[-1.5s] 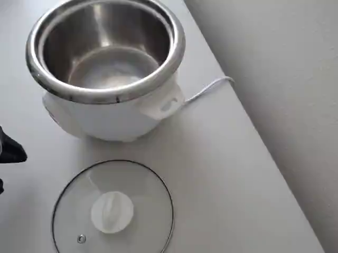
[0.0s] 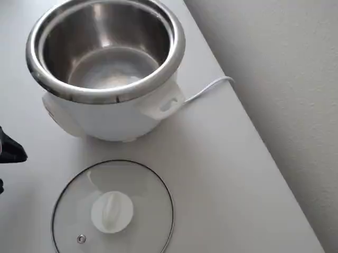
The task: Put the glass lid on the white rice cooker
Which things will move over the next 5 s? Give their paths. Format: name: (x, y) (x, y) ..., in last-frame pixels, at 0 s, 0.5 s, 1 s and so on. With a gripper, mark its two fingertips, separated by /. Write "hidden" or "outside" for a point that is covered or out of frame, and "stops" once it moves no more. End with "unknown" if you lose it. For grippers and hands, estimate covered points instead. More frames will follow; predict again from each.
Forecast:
glass lid with white handle: (112, 217) (112, 217) (112, 217) (112, 217) (112, 217) (112, 217) (112, 217) (112, 217) (99, 210) (64, 194) (29, 178)
black robot gripper: (26, 156)/(25, 160) (26, 155)/(25, 159) (26, 154)/(25, 158) (38, 156)/(35, 162) (69, 165)/(61, 176) (91, 175)/(82, 187) (101, 188)/(96, 197) (112, 201)/(109, 207) (102, 198)/(101, 202) (61, 172)/(59, 176) (19, 146)/(18, 150)

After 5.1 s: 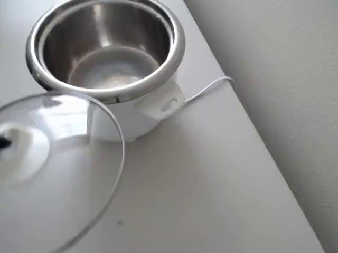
glass lid with white handle: (22, 175) (33, 115) (44, 55) (66, 41) (90, 38) (102, 39) (106, 42) stops
black robot gripper: (11, 141)/(9, 144) (36, 78)/(33, 82) (62, 14)/(56, 19) (82, 1)/(77, 5) (101, 0)/(98, 2) (114, 1)/(113, 3) (125, 2)/(124, 6) (114, 5)/(120, 9) (82, 28)/(87, 35) (50, 52)/(54, 61) (26, 78)/(28, 89)

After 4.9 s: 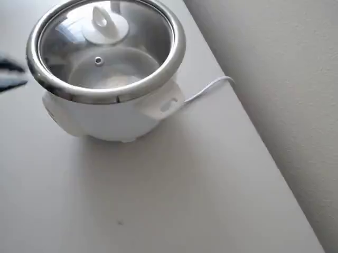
black robot gripper: (25, 71)/(27, 82) (29, 107)/(30, 115) (33, 143)/(33, 148) (35, 165)/(34, 168) stops

